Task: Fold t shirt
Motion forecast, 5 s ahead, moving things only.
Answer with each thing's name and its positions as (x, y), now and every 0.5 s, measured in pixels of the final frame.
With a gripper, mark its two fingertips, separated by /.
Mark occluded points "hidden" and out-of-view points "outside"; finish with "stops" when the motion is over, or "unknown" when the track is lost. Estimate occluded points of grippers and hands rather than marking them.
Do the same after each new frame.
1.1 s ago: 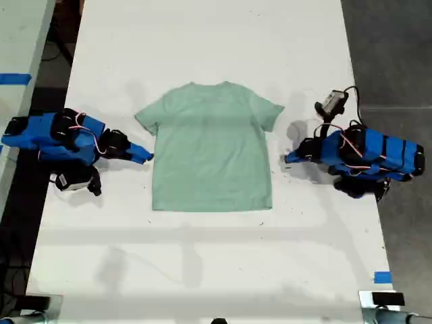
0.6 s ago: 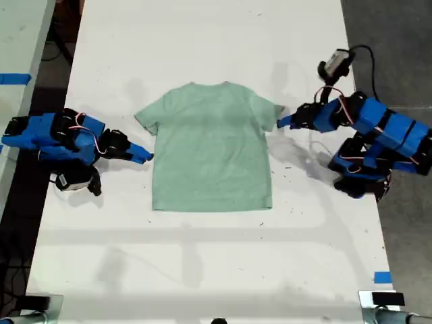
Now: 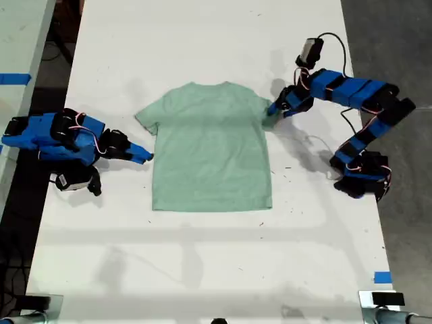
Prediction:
robot's right gripper: (283, 109)/(293, 113) (261, 104)/(262, 104) (216, 130)/(220, 130) (257, 130)/(258, 130) (280, 152)/(281, 152) stops

